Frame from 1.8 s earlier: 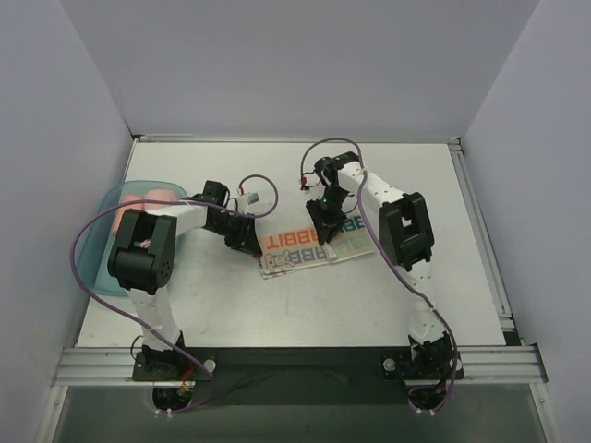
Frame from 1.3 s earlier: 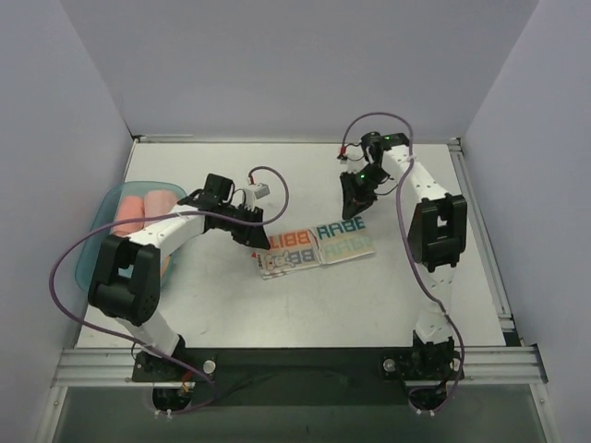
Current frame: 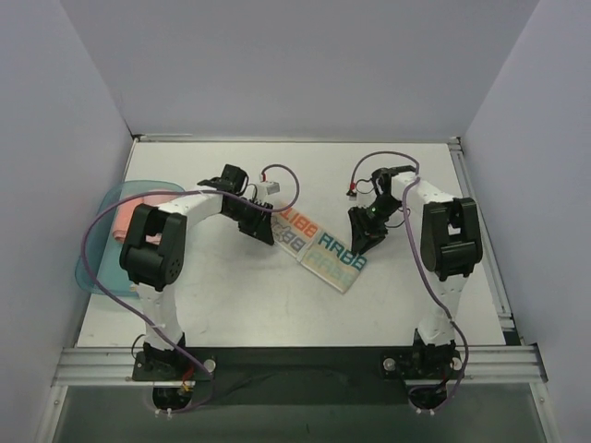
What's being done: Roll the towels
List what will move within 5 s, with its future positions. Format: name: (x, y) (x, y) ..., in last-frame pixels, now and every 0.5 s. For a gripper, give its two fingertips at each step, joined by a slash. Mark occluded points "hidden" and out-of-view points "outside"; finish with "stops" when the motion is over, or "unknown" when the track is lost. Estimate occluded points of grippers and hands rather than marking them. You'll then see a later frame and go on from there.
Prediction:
cream towel with printed letters: (317, 246) (317, 250) (316, 253) (316, 253) (316, 254) (315, 260) (314, 261) (315, 253) stops
robot's left gripper: (269, 240)/(274, 243) (278, 222)/(282, 223) (265, 211)/(274, 218) (299, 278)/(299, 298) (306, 294)/(305, 310) (302, 305)/(302, 307) (302, 293)/(302, 295) (299, 268)/(299, 269) (300, 266)/(300, 267) (298, 267)/(299, 267) (286, 264)/(290, 269)
robot's right gripper: (353, 253)/(359, 253) (345, 280)/(349, 281) (332, 251)/(338, 252) (316, 265)/(321, 266) (317, 266)/(322, 266) (319, 271)/(323, 271) (317, 253)/(321, 253) (318, 261)/(324, 261) (331, 233)/(342, 236) (325, 261)/(333, 263) (328, 269)/(331, 270)

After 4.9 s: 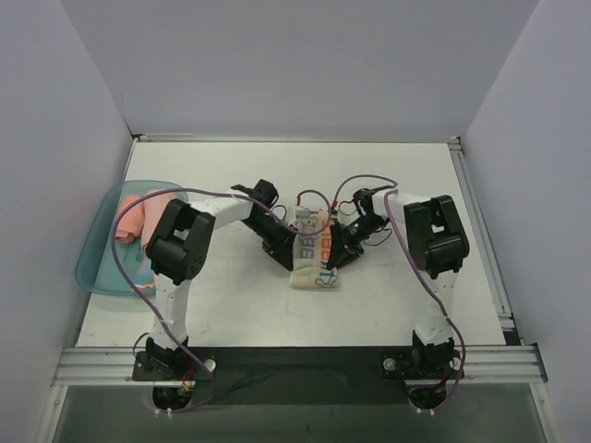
cream towel with printed letters: (313, 249) (315, 251) (316, 253) (316, 255) (313, 257) (310, 258) (306, 259) (303, 260) (301, 261) (301, 262) (307, 260)
robot's left gripper: (290, 266)/(293, 269) (297, 252)/(300, 272) (308, 276)/(306, 287) (306, 286)/(306, 287) (304, 281)/(304, 282) (301, 284)/(302, 284) (297, 286)/(297, 286) (296, 285)/(296, 285) (280, 264)/(285, 262) (242, 208)/(247, 206) (269, 237)/(272, 253)
robot's right gripper: (328, 269)/(331, 270) (326, 270)/(331, 272) (327, 271)/(330, 272) (335, 236)/(347, 238) (371, 223)/(382, 218) (339, 281)/(343, 264) (312, 293)/(314, 269) (317, 283)/(317, 279) stops

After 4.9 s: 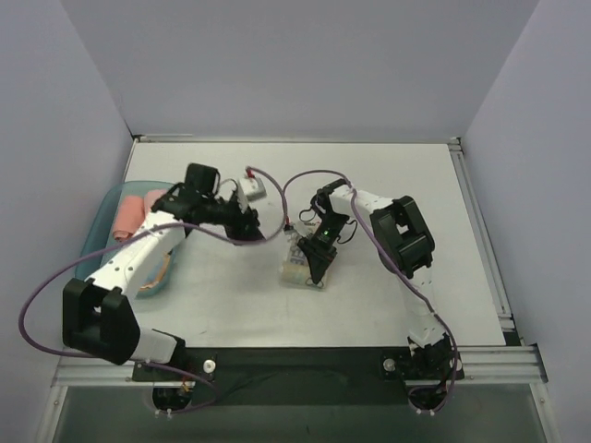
cream towel with printed letters: (307, 260) (306, 260) (306, 259) (301, 260) (291, 263) (282, 267) (280, 268) (274, 273) (274, 273) (270, 271) (267, 270)
robot's left gripper: (259, 224)/(265, 238) (295, 260)/(292, 280) (302, 272)/(301, 278) (291, 278)/(291, 284) (279, 283)/(279, 288) (275, 280)/(275, 284) (275, 281)/(276, 283) (269, 285)/(271, 286) (270, 284)/(271, 285) (260, 280)/(264, 279) (210, 215)/(216, 219)
robot's right gripper: (314, 283)/(316, 281) (314, 282)/(316, 281) (315, 282)/(317, 280) (330, 243)/(340, 243) (296, 246)/(306, 243) (341, 187)/(354, 183) (348, 239)/(354, 226) (299, 284)/(300, 271) (283, 291)/(284, 274) (279, 284)/(279, 280) (276, 283)/(277, 280)

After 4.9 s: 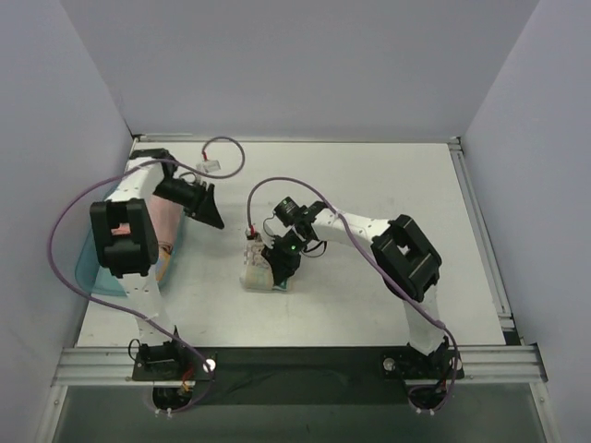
robot's left gripper: (219, 224)/(224, 226) (223, 239)/(229, 256) (264, 266)/(260, 292) (267, 281)/(266, 285) (266, 278)/(266, 281) (267, 271)/(267, 272) (268, 269)/(268, 269) (268, 268)/(269, 268) (264, 269)/(266, 268) (234, 231)/(238, 234) (208, 215)/(216, 232)
robot's right gripper: (276, 283)/(277, 280) (274, 283)/(275, 281) (275, 286)/(277, 286) (277, 281)/(281, 282) (291, 260)/(299, 260) (313, 251)/(321, 246) (286, 281)/(292, 257) (278, 283)/(275, 262) (273, 275)/(272, 265) (271, 283)/(271, 275) (270, 280)/(272, 278)

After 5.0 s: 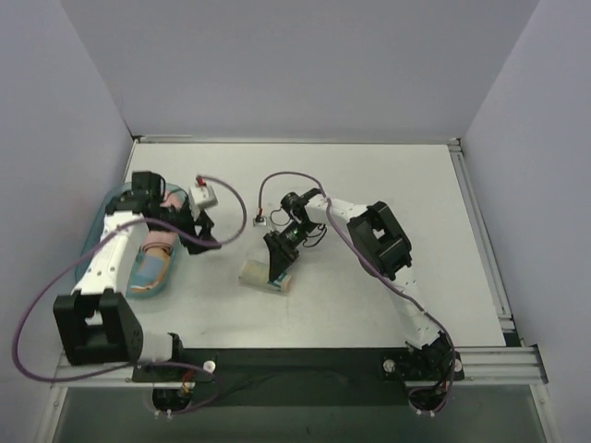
cream towel with printed letters: (266, 276) (265, 281) (268, 279) (270, 272) (270, 264) (270, 263) (269, 267) (258, 259) (200, 237) (133, 256) (119, 265)
robot's left gripper: (215, 224)/(222, 244) (258, 268)/(253, 296) (268, 273)/(265, 284) (268, 267)/(268, 278) (267, 259)/(269, 269) (267, 257)/(270, 272) (265, 262)/(266, 279) (263, 263)/(266, 273) (192, 223)/(201, 228) (113, 264)/(125, 262) (112, 275)/(124, 273)
robot's right gripper: (271, 280)/(272, 279) (270, 281)/(272, 283) (272, 279)/(275, 281) (300, 248)/(307, 250) (290, 260)/(299, 261) (286, 263)/(288, 263) (283, 261)/(285, 262) (288, 242)/(300, 251) (318, 216)/(332, 224) (323, 222)/(338, 229) (325, 225)/(342, 231)

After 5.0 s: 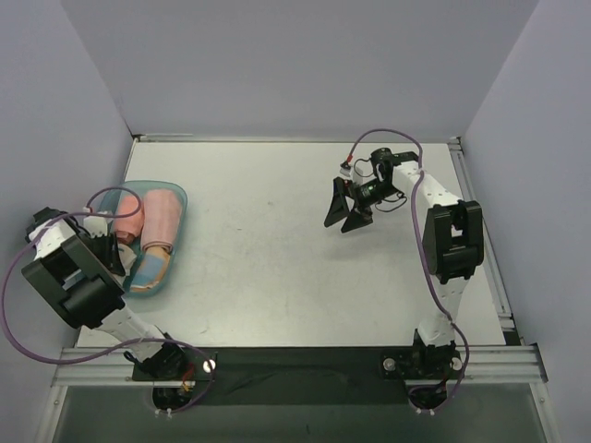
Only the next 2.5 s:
cream towel with printed letters: (119, 265) (128, 262) stops
robot's left gripper: (113, 275)/(124, 273) (124, 269)/(135, 268) (127, 272)/(138, 271) (124, 274)/(144, 272) (101, 244)/(132, 246) (183, 181)/(210, 197)
robot's right gripper: (325, 225)/(342, 231) (326, 226)/(342, 232) (326, 225)/(343, 231) (326, 223)/(343, 229) (326, 221)/(343, 227) (345, 217)/(367, 216)

